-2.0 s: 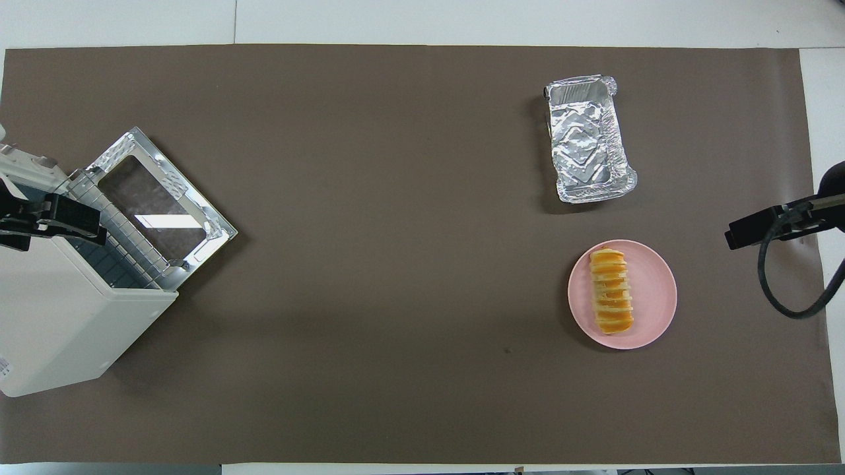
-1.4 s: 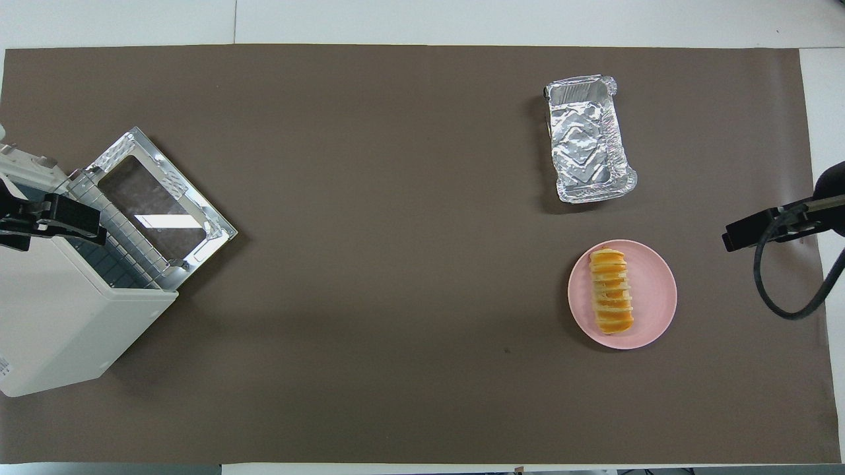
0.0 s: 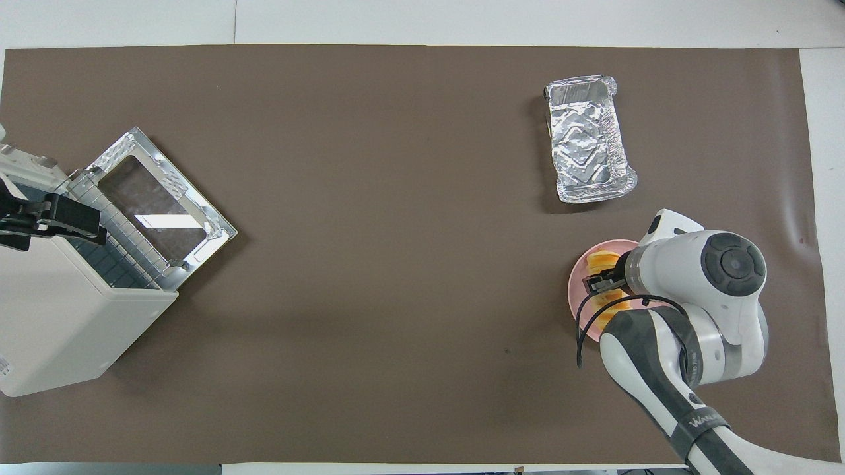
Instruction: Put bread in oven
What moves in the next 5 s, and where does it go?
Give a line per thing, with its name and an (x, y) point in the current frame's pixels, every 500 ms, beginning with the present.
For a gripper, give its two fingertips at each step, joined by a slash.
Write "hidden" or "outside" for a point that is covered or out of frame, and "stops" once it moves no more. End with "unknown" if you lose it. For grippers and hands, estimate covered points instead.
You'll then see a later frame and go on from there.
golden ridged bread loaf: (611, 292) (613, 286) (617, 200) (593, 168) (585, 161) (590, 162) (590, 164) (590, 170) (469, 200) (389, 241) (392, 253)
aluminium foil tray: (589, 139) (589, 139) (589, 139) (589, 140) (594, 145) (594, 148) (594, 150) (592, 156) (468, 185) (385, 228) (390, 243)
robot's right gripper: (623, 269)/(591, 280) (616, 269)/(608, 272) (627, 178)/(621, 180) (587, 134)/(582, 135) (601, 141)/(578, 148) (648, 113)/(603, 129) (640, 129)/(611, 140) (631, 140)/(630, 141) (514, 162)/(513, 163) (416, 217)/(415, 217) (426, 230)/(415, 231)

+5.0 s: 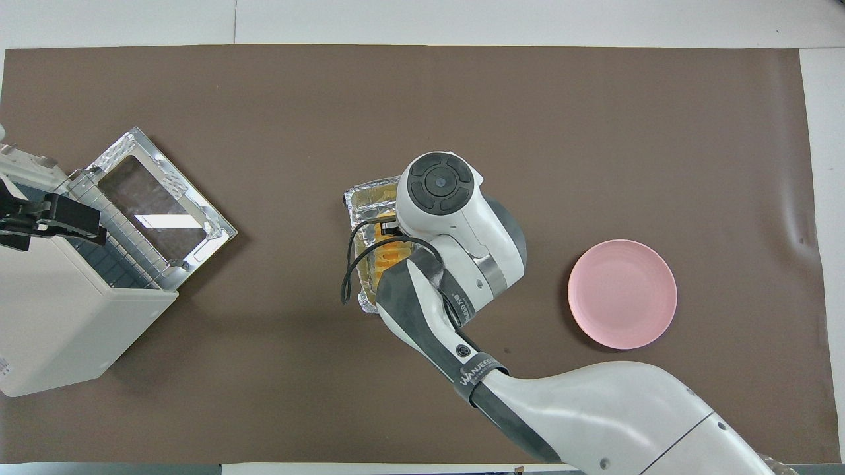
golden ridged bread loaf: (392, 253) (392, 253) (392, 253) (392, 253) (392, 253) (392, 253) (392, 253) (392, 250) (373, 231) (286, 199) (213, 185)
aluminium foil tray: (391, 244) (391, 244) (391, 244) (391, 244) (391, 244) (391, 244) (391, 244) (390, 241) (368, 221) (276, 190) (204, 177)
robot's left gripper: (97, 236)/(24, 242) (98, 236)/(25, 241) (239, 212)/(168, 210) (429, 223)/(374, 227) (458, 249)/(411, 256) (450, 237)/(412, 245) (445, 238)/(415, 245) (423, 244)/(422, 245) (406, 218)/(405, 219) (308, 163)/(307, 164) (236, 153)/(235, 154)
robot's right gripper: (428, 230)/(414, 231) (546, 169)/(488, 168) (754, 151)/(685, 163) outside/(816, 221) outside/(791, 231) (795, 208)/(722, 219) (802, 215)/(728, 226) stops

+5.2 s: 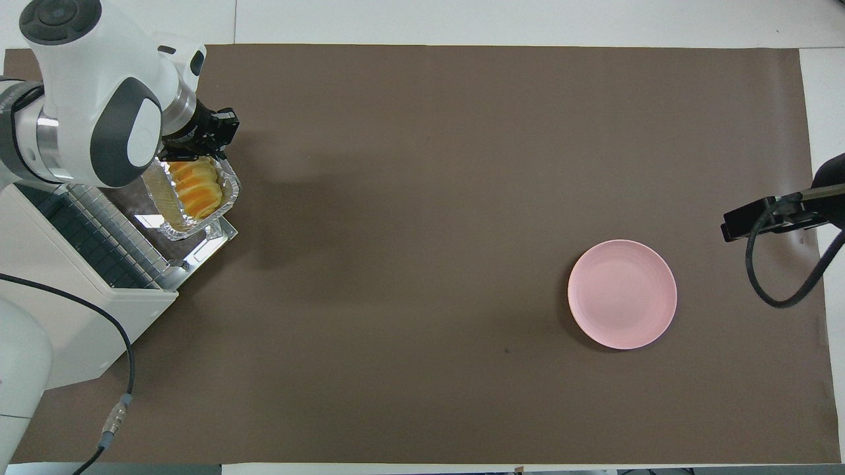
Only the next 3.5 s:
golden ridged bread loaf: (193, 182) (131, 194) (108, 219) (94, 237) stops
aluminium foil tray: (184, 174) (120, 186) (97, 207) (83, 221) stops
robot's left gripper: (218, 153)/(217, 154) (153, 162)/(152, 163) (129, 194)/(128, 195) (108, 207)/(107, 208) (118, 196)/(93, 214) (111, 150)/(65, 186) (95, 155)/(35, 182) (28, 215)/outside

